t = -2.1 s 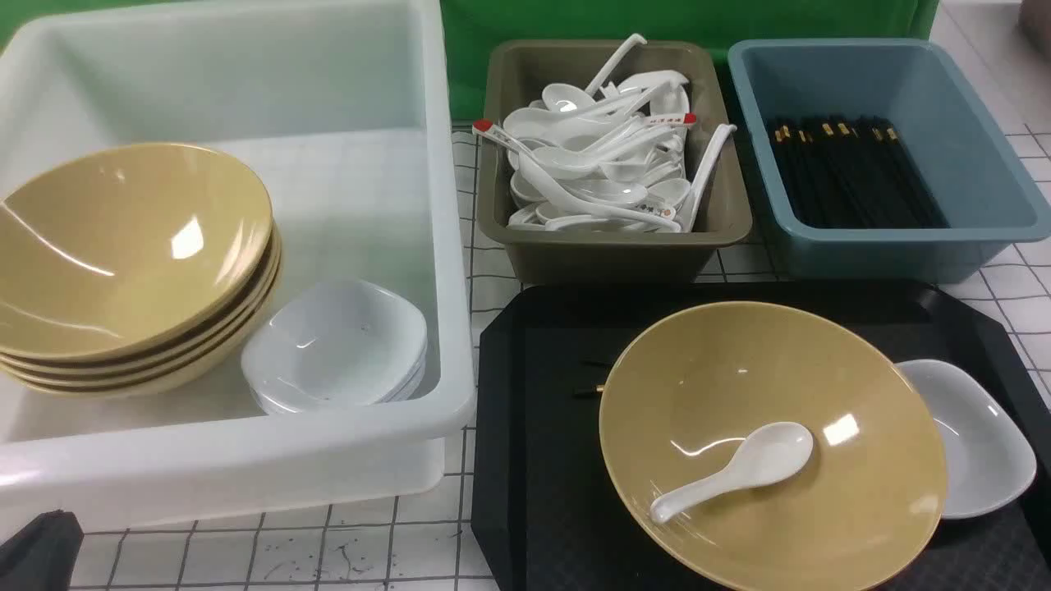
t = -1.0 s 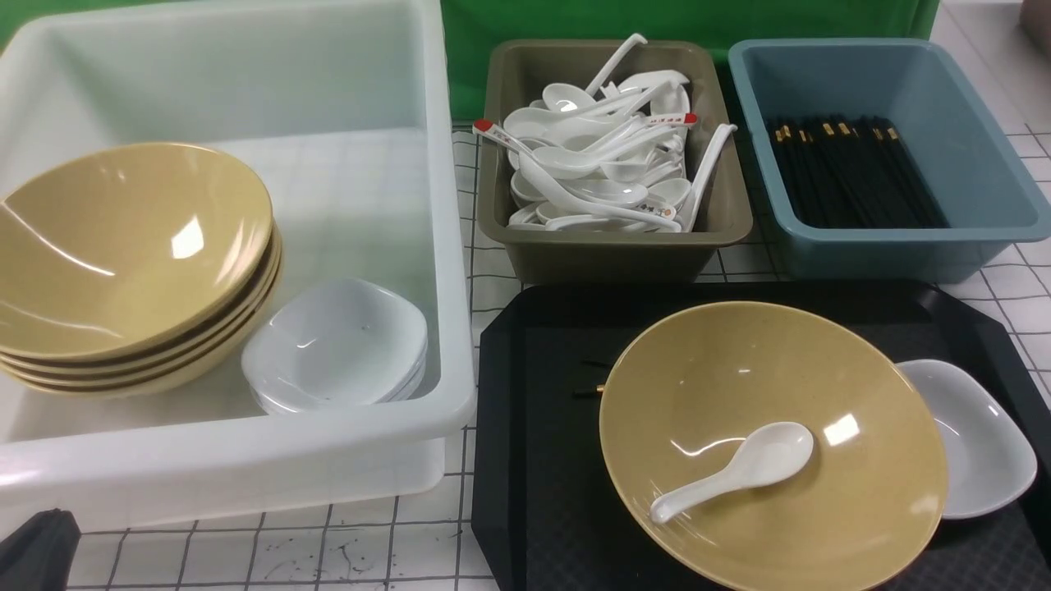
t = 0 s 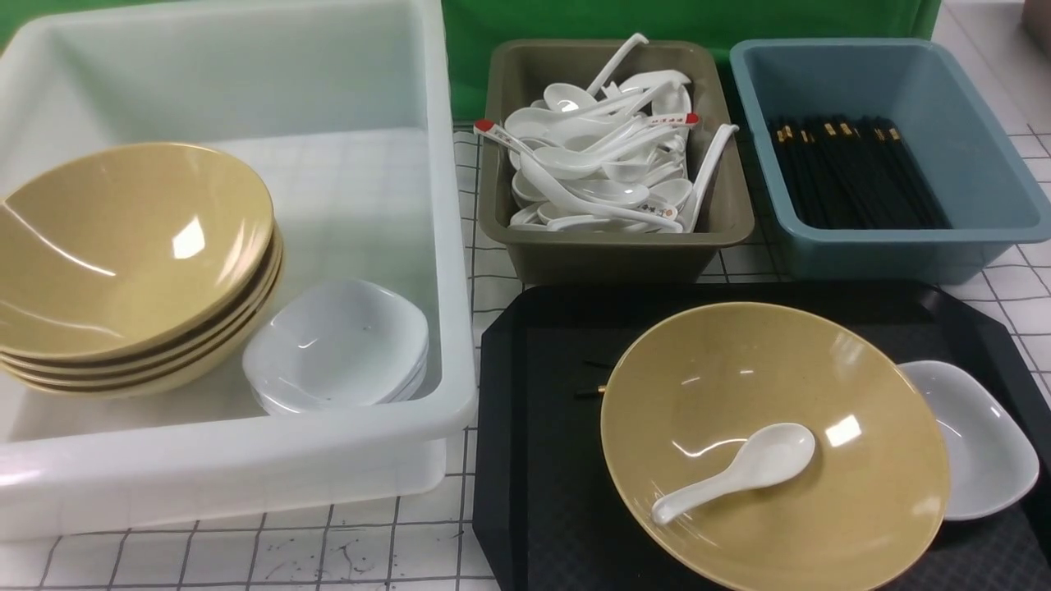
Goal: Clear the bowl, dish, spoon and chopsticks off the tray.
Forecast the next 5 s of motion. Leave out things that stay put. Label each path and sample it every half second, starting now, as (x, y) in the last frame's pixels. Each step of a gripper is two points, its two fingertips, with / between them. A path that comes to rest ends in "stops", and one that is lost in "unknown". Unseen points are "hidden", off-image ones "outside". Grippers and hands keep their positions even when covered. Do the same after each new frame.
white soup spoon: (742, 468) (742, 468) (742, 468) (746, 471) (695, 420) (641, 339) (668, 204) (629, 134) (619, 153) (619, 153) hidden
large tan bowl: (772, 447) (772, 447) (772, 447) (773, 450) (734, 425) (681, 391) (681, 391) (681, 391) (681, 391) (639, 333) (533, 188)
black chopstick with gold band: (721, 376) (721, 376) (721, 376) (721, 376) (729, 359) (739, 337) stops
robot's left gripper: outside (298, 239)/(298, 239) (691, 364)/(700, 373) (702, 425)/(735, 478) (667, 403)/(668, 405) (633, 360)/(634, 361) (674, 150)/(675, 151) (623, 135)/(628, 138) (548, 132)/(614, 170) (546, 343)/(593, 373) (595, 243)/(597, 245)

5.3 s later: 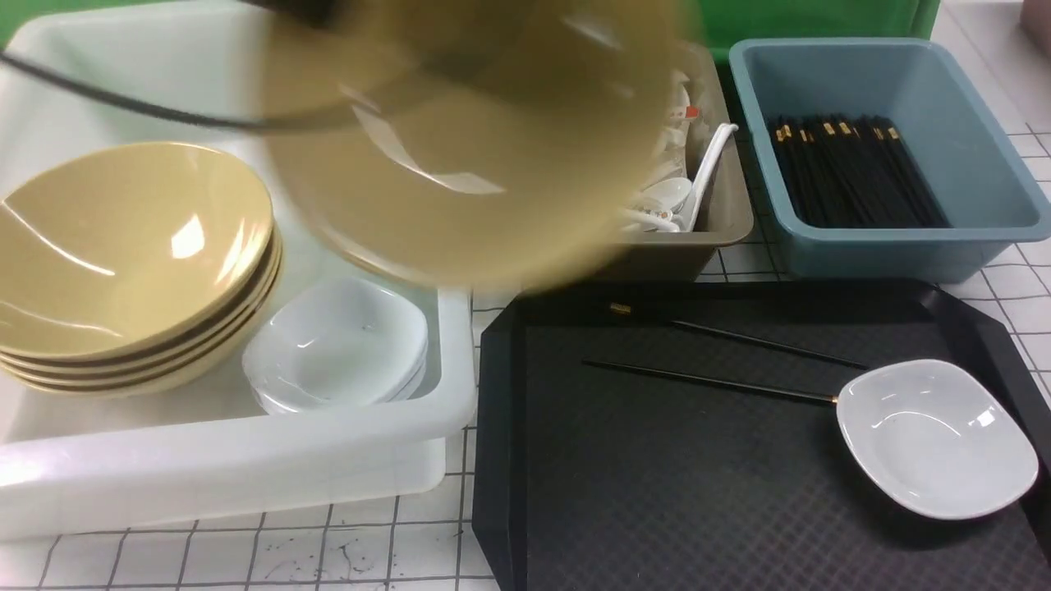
large tan bowl: (470, 102) (131, 181) (110, 240) stops
small white dish: (938, 440) (938, 440) (938, 440) (938, 440) (921, 445) (815, 316) (398, 250) (324, 321) (339, 337) stops
robot's left gripper: (297, 2)/(300, 2) outside outside outside/(54, 31) outside/(57, 286) outside/(34, 386) outside/(18, 380) outside stops
robot's right gripper: outside (1048, 518)/outside (991, 454)/outside (970, 406)/(1044, 402) (909, 422)/(968, 409) (902, 326)/(912, 324) (387, 167)/(398, 161) (380, 294)/(394, 286) (441, 141)/(494, 81) (813, 408)/(846, 376) (796, 427)/(810, 406)

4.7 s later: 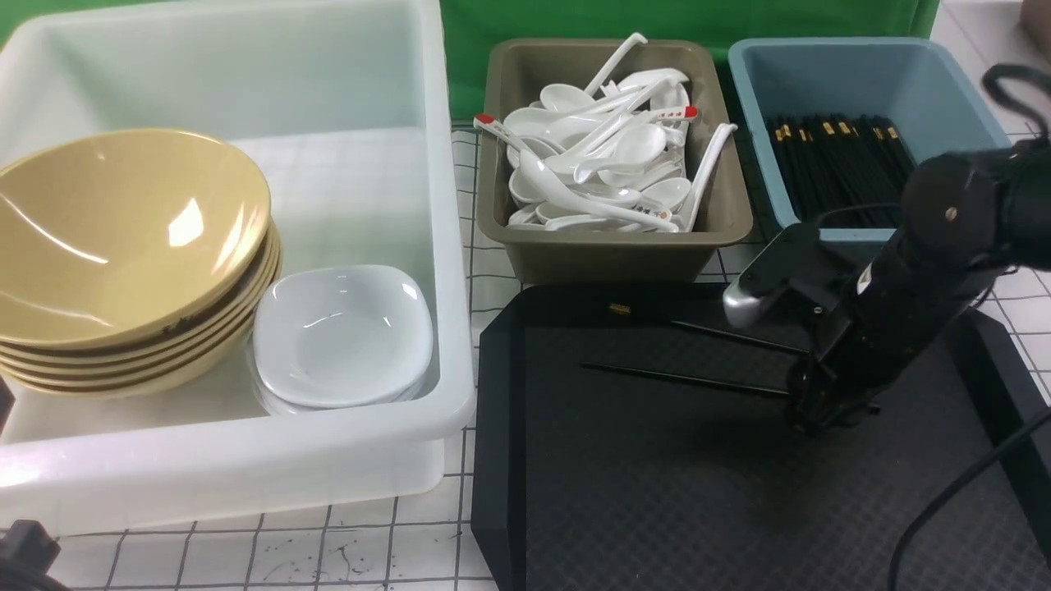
black chopstick with gold band: (732, 386) (730, 375) (729, 360) (752, 381) (829, 263) (869, 116) (854, 172) hidden hidden (854, 172) (854, 172)
black chopstick with gold band: (739, 337) (739, 337) (739, 337) (739, 335) (741, 333) (741, 333) (740, 329) (740, 316) (741, 305) stops
robot's left gripper: outside outside outside outside outside outside outside outside outside (282, 405)/(282, 405) (618, 336)/(619, 336)
robot's right gripper: (795, 422)/(819, 392) (797, 429)/(811, 411) (775, 382)/(796, 349) (791, 407)/(795, 400) (809, 292)/(813, 283) (844, 184)/(877, 177) (682, 312)/(708, 281) (673, 351)/(691, 325) (715, 293)/(718, 290) (968, 327)/(974, 322) (1005, 396)/(1011, 392)

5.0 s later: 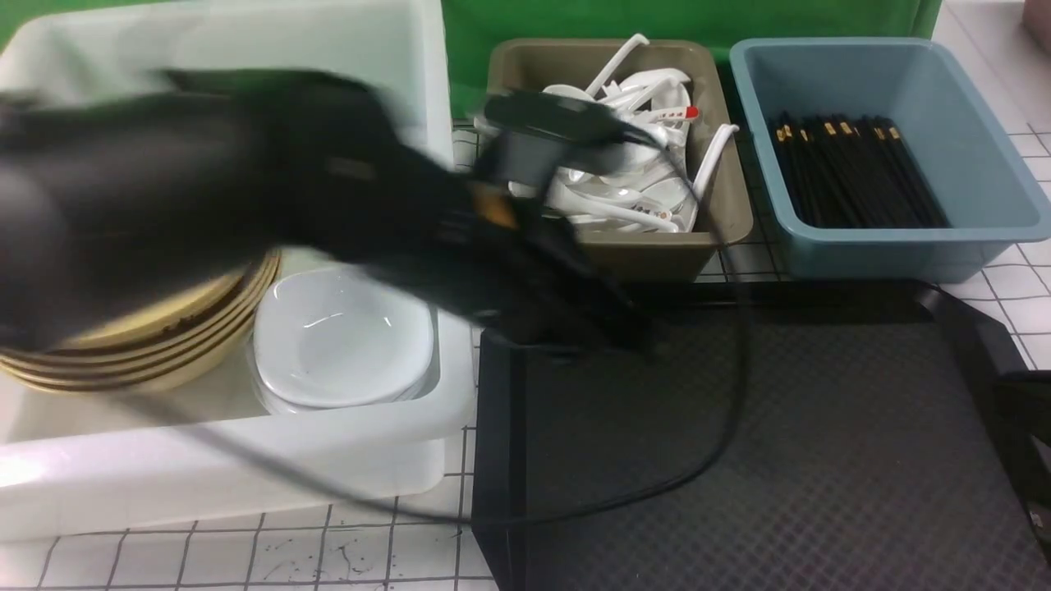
black chopstick with gold band: (741, 305) (741, 305) (740, 306) (735, 314) (738, 331) (763, 348) (788, 365) (790, 366) (790, 366) (790, 366) hidden
robot's left gripper: (610, 338)/(610, 338) (612, 332)/(613, 332) (579, 291)/(579, 292) (601, 293)/(602, 293) (687, 342)/(688, 342) (681, 323)/(682, 323) (741, 388)/(742, 389) (438, 311)/(439, 312) (46, 570)/(47, 571) outside outside
robot's right gripper: (1005, 396)/(1011, 393) (1002, 393)/(1008, 389) (983, 407)/(990, 402) (981, 408)/(988, 403) (981, 408)/(988, 403) (981, 408)/(987, 403) (975, 409)/(981, 405) (879, 455)/(916, 444) (751, 353)/(804, 344) (719, 402)/(723, 401) (819, 499)/(850, 490)

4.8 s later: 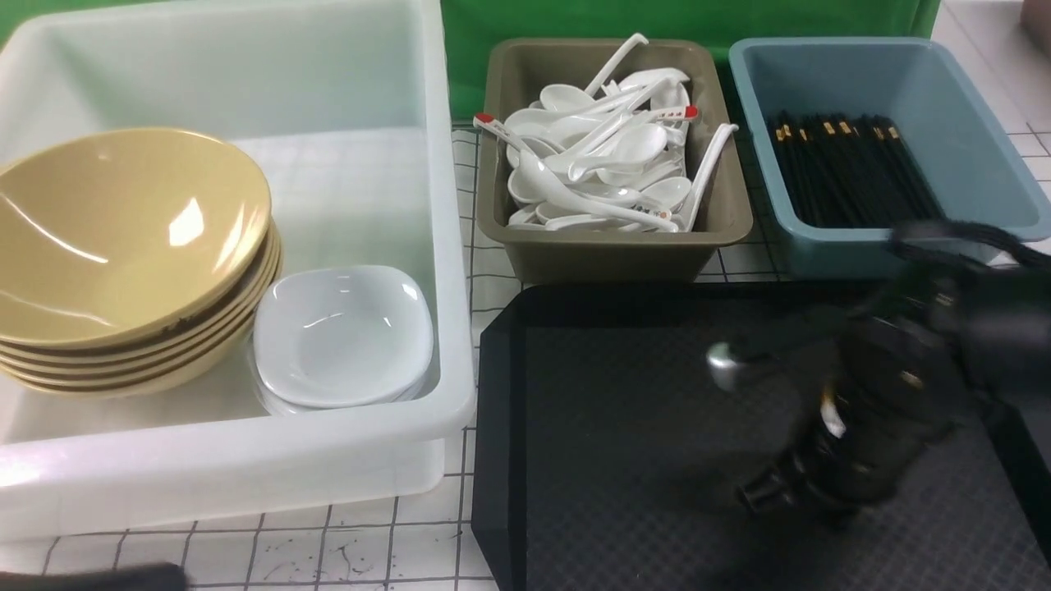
black chopstick with gold band: hidden (920, 450) (920, 450) (888, 467) (921, 259) (884, 149) (838, 174) stops
robot's left gripper: (163, 585)/(165, 586) (276, 589)/(277, 589) (284, 582)/(285, 583) (290, 582)/(291, 584) (298, 561)/(300, 562) (298, 560)/(299, 562) (298, 560)/(299, 561) (298, 559)/(299, 561) (296, 561)/(297, 562) stops
robot's right gripper: (811, 504)/(822, 500) (858, 494)/(927, 480) (884, 489)/(954, 490) (908, 509)/(921, 507) (915, 421)/(927, 418) (893, 160)/(921, 161) (917, 112)/(923, 110) (1010, 302)/(1016, 300) outside outside outside

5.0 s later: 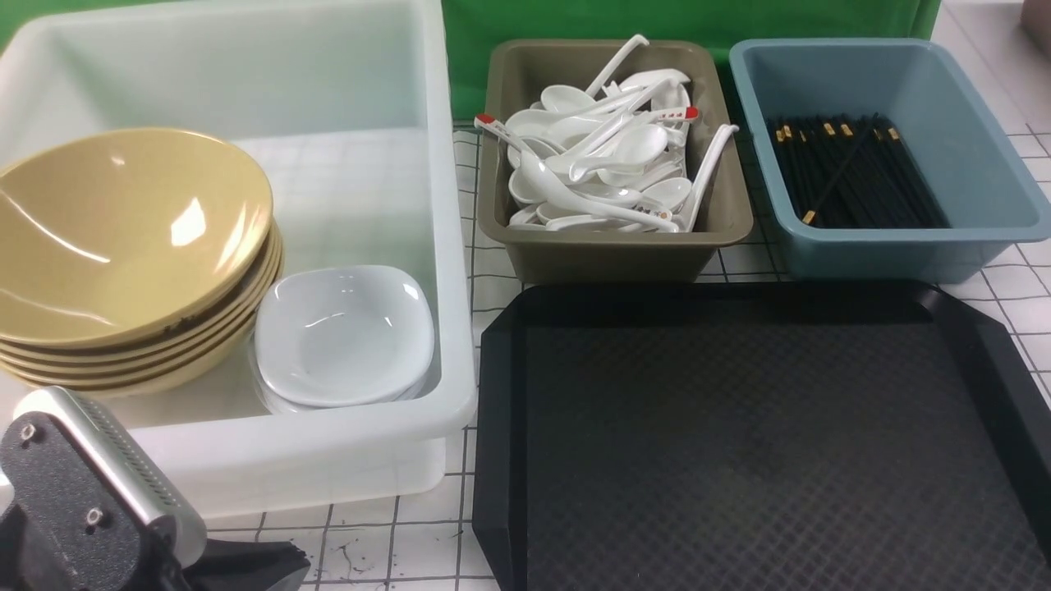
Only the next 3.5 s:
robot's left gripper: (291, 566)/(292, 568) (287, 568)/(288, 569) (123, 473)/(125, 474) (86, 532)/(88, 532) (102, 533)/(103, 533) stops

